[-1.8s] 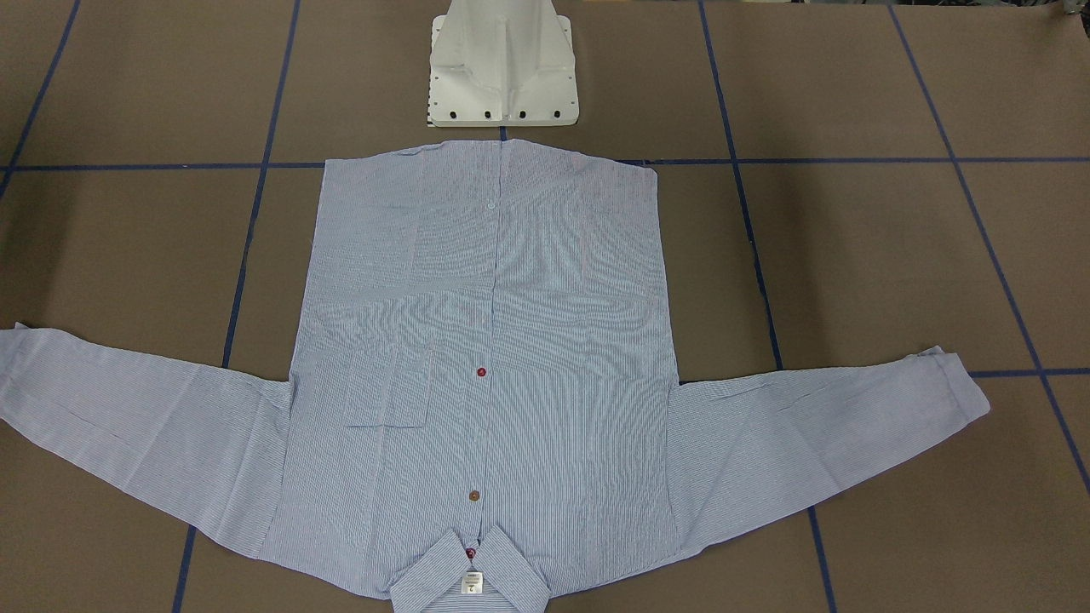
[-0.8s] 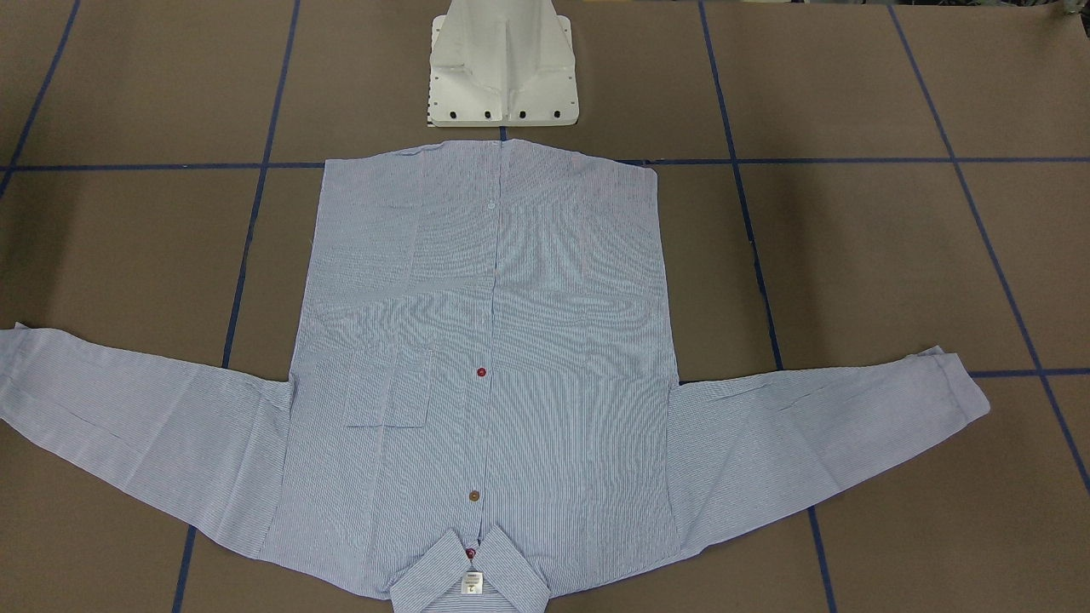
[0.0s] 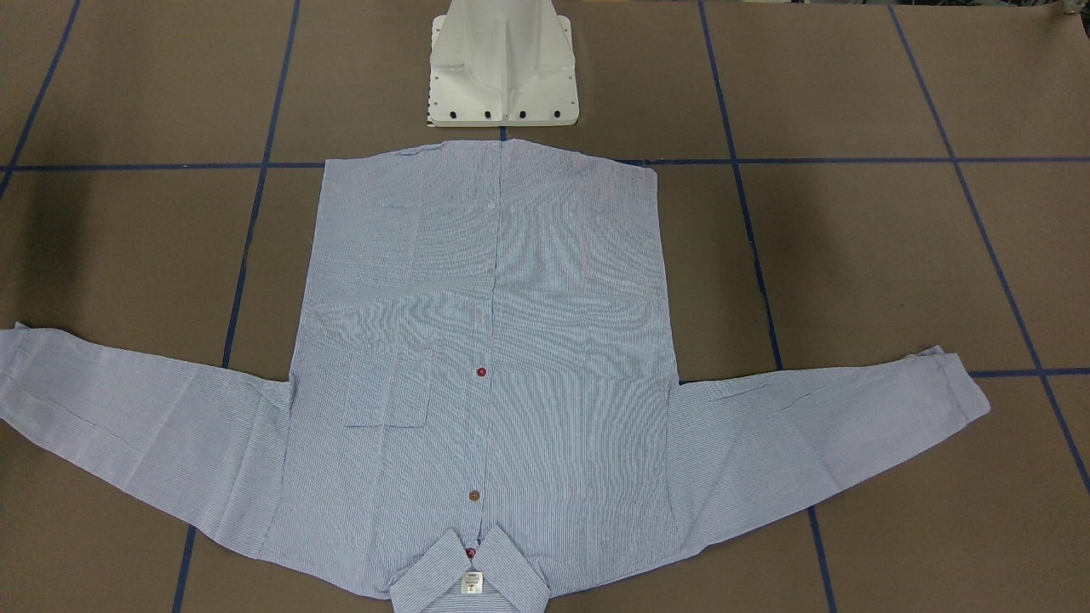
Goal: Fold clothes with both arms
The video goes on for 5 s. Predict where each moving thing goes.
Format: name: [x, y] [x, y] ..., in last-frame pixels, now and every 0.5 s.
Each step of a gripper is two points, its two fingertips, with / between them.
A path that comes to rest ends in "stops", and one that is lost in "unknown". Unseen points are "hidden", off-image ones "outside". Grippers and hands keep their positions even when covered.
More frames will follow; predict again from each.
light blue striped shirt: [482, 388] [482, 388] [482, 388] [482, 388] [482, 388] [482, 388] [482, 388] [481, 388] [480, 387] [490, 386] [505, 385]
robot's right gripper: outside [1, 337]/outside [26, 351]/outside [26, 346]/outside [36, 342]/outside [34, 342]/outside [25, 349]/[10, 353] [30, 352]/[24, 353] [35, 348]/[31, 350] [67, 340]/[61, 343] [235, 353]/[230, 356]

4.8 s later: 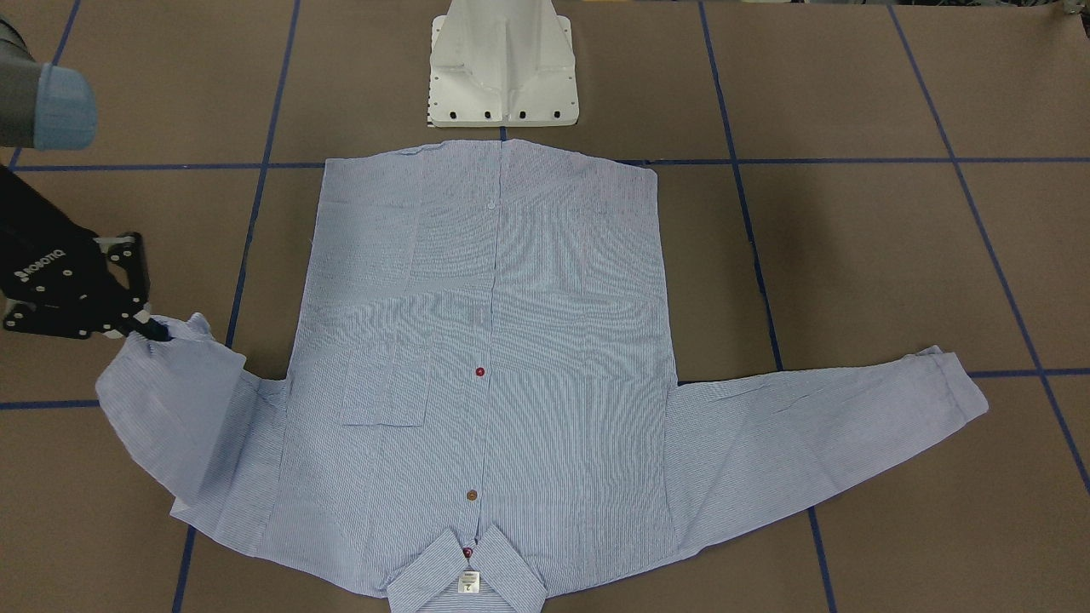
light blue striped shirt: [502, 385] [510, 384] [517, 384] stops
robot's left gripper: outside outside outside outside outside outside outside [1074, 339]/[1006, 326] [1025, 358]/[967, 361] [1015, 375]/[962, 382] [975, 378]/[929, 382]
robot's right gripper: [161, 341]/[156, 344] [350, 389]/[345, 393] [442, 417]/[437, 420] [485, 417]/[481, 420] [519, 438]/[514, 441] [584, 424]/[536, 450] [581, 431]/[517, 461] [521, 416]/[447, 440] [411, 360]/[330, 376] [371, 340]/[290, 356] [368, 341]/[287, 356]

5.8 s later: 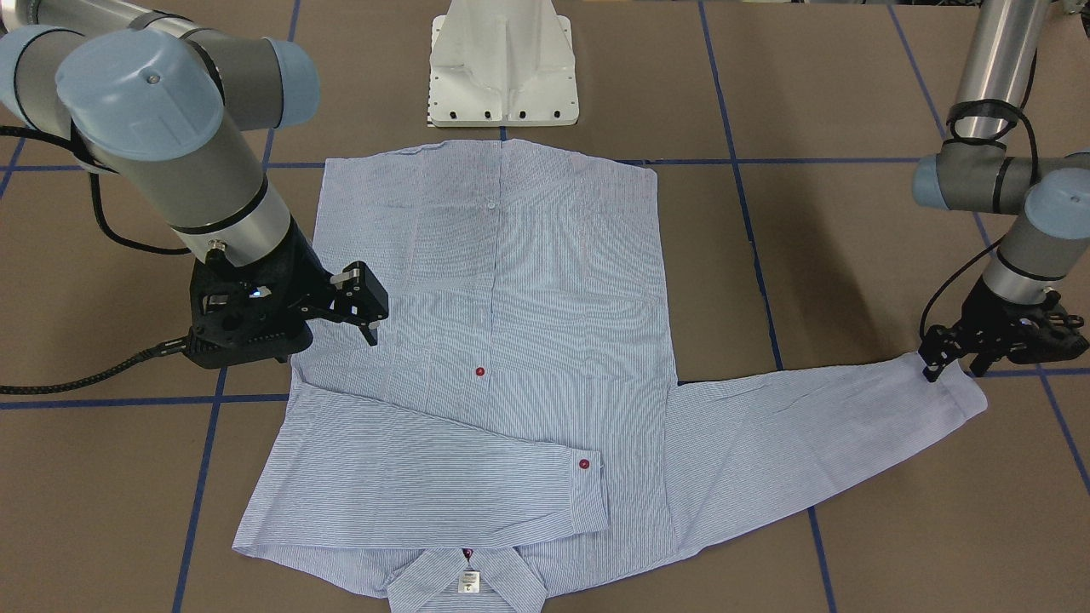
light blue striped shirt: [525, 383] [525, 383] [527, 383] [533, 381] [536, 381] [528, 381] [518, 380] [504, 377] [488, 372] stops
robot's left gripper: [972, 374]/[928, 378] [972, 374]/[931, 378] [967, 376]/[934, 379] [954, 381]/[949, 382] [974, 382]/[973, 382] [961, 378]/[960, 378] [876, 380]/[874, 380] [714, 336]/[712, 336] [624, 318]/[623, 319] [586, 327]/[585, 327] [541, 320]/[540, 321]
robot's right gripper: [371, 339]/[290, 355] [370, 340]/[289, 356] [368, 341]/[287, 357] [366, 343]/[284, 358] [358, 344]/[277, 359] [308, 341]/[228, 354] [232, 342]/[152, 356] [170, 339]/[90, 355] stops

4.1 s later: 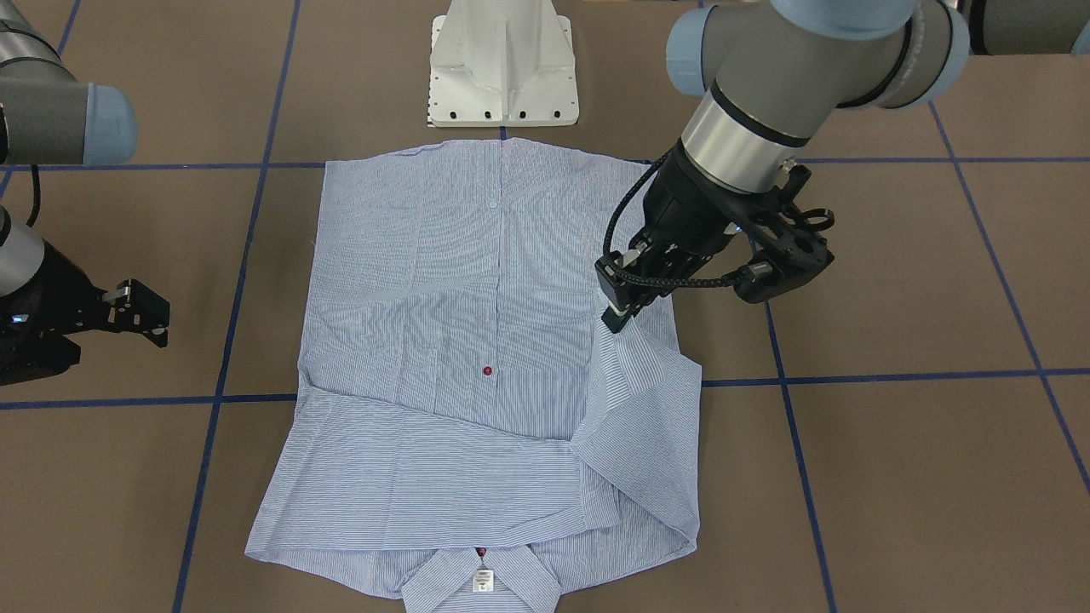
robot's left gripper: [614, 325]/[612, 325] [575, 322]/[574, 323] [534, 331]/[534, 331] [524, 364]/[524, 365] [496, 356]/[496, 357] [497, 376]/[496, 377] [463, 385]/[463, 386] [431, 349]/[430, 349] [414, 346]/[413, 346] [404, 356]/[402, 356] [391, 349]/[383, 348]

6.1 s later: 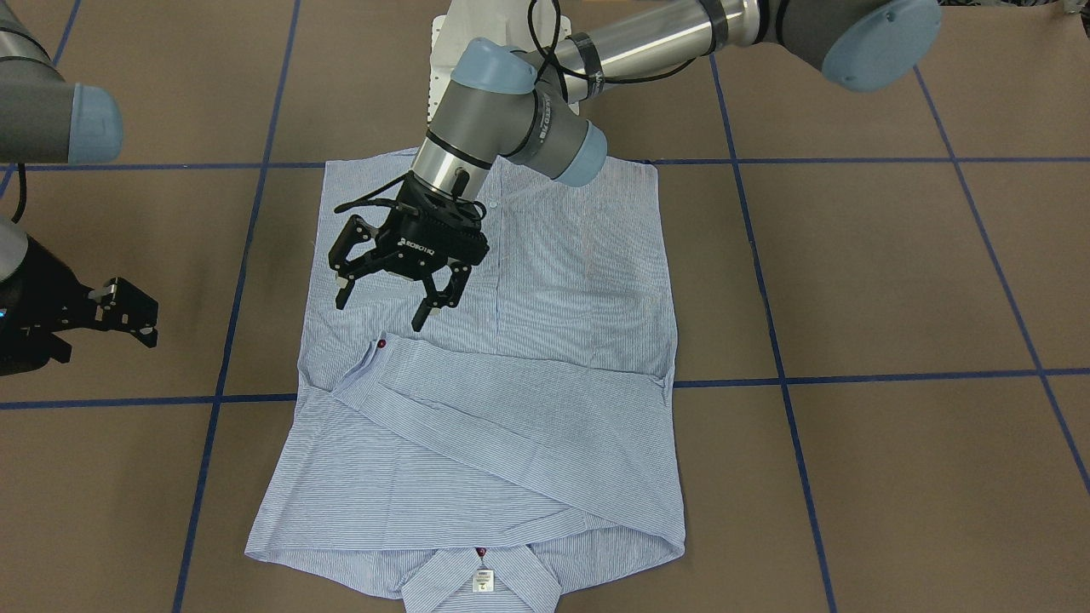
robot's left gripper: [411, 328]/[342, 307] [502, 359]/[436, 341] [590, 378]/[524, 363] [671, 468]/[599, 463] [732, 553]/[661, 558] [737, 576]/[680, 583] [684, 542]/[638, 545] [704, 565]/[681, 567] [719, 569]/[684, 571] [704, 549]/[654, 551] [690, 545]/[656, 547]
robot's right gripper: [153, 341]/[73, 355] [212, 280]/[140, 293] [285, 230]/[220, 243] [308, 214]/[244, 228] [343, 199]/[282, 210] [360, 194]/[300, 203] stops

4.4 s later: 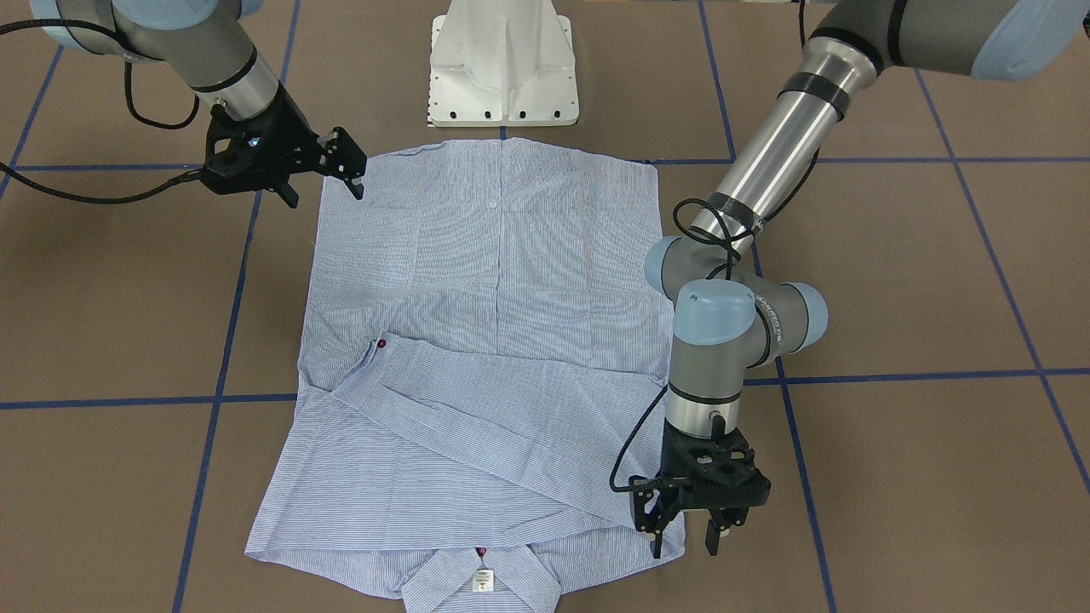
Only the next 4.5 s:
light blue striped shirt: [479, 370] [479, 370] [483, 372] [494, 378] stops
robot's left gripper: [709, 552]/[657, 554] [694, 544]/[651, 545] [686, 554]/[685, 554] [714, 561]/[714, 561] [726, 561]/[724, 561] [747, 553]/[697, 556] [730, 455]/[666, 453] [728, 385]/[670, 380] [707, 364]/[651, 359] [708, 365]/[651, 361]
robot's right gripper: [359, 196]/[299, 204] [359, 196]/[299, 204] [359, 196]/[299, 204] [359, 196]/[299, 204] [359, 196]/[299, 204] [360, 195]/[299, 203] [370, 191]/[311, 199] [389, 176]/[333, 182] [368, 173]/[313, 175] [361, 181]/[311, 181]

